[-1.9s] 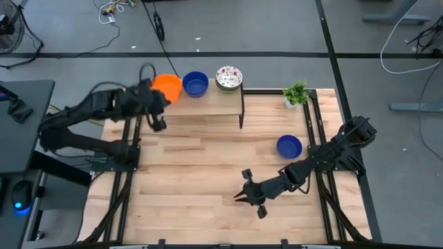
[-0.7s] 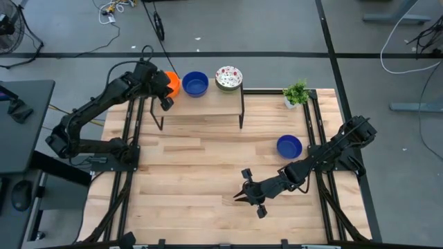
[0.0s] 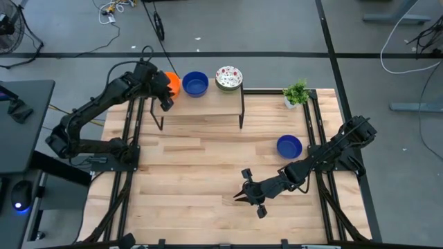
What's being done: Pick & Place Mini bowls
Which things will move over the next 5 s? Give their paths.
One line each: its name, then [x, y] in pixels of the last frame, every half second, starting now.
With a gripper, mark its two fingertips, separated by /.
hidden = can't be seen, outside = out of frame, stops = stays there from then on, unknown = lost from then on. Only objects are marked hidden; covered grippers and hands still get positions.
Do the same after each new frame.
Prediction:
blue bowl: [289, 147] [289, 147] [289, 147] [289, 147] [289, 147] [278, 148] [239, 149] [205, 124] [196, 79] stops
robot's left gripper: [172, 90]/[174, 94] [162, 88]/[167, 95] [170, 119]/[171, 123] [180, 152]/[180, 152] [189, 167]/[189, 167] [192, 165]/[192, 169] [193, 160]/[193, 168] [193, 155]/[193, 161] [193, 149]/[194, 155] stops
robot's right gripper: [235, 200]/[234, 198] [237, 198]/[236, 195] [237, 173]/[237, 170] [262, 164]/[264, 157] [278, 157]/[282, 151] [272, 160]/[273, 158] [237, 166]/[237, 165] [206, 138]/[206, 138] [196, 93]/[196, 93] stops

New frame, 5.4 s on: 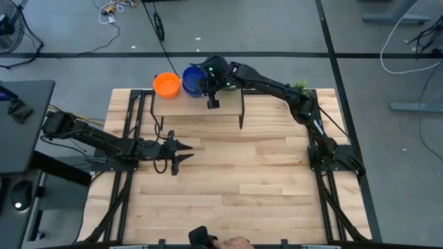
blue bowl: [196, 80] [197, 81] [197, 82] [197, 84] [197, 84] [197, 89] stops
robot's left gripper: [193, 148]/[194, 154] [193, 148]/[194, 154] [193, 149]/[194, 155] [193, 149]/[194, 155] [193, 149]/[194, 155] [193, 152]/[193, 158] [193, 151]/[194, 157] [193, 146]/[194, 152] [191, 139]/[193, 144] [191, 135]/[193, 141] [188, 131]/[192, 136]
robot's right gripper: [198, 91]/[197, 91] [199, 93]/[199, 92] [199, 93]/[199, 91] [196, 92]/[195, 89] [194, 90]/[194, 90] [209, 107]/[209, 107] [251, 124]/[251, 123] [273, 132]/[273, 132] [276, 135]/[276, 134] [279, 138]/[279, 138] [278, 145]/[278, 145]

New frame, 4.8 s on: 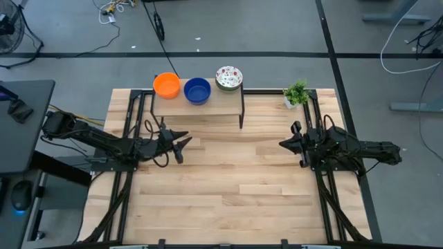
robot's left gripper: [189, 133]/[192, 138] [188, 130]/[192, 135] [189, 132]/[191, 135] [180, 136]/[180, 136] [172, 133]/[172, 133] [173, 139]/[173, 139] [173, 138]/[173, 139] [173, 147]/[173, 148] stops

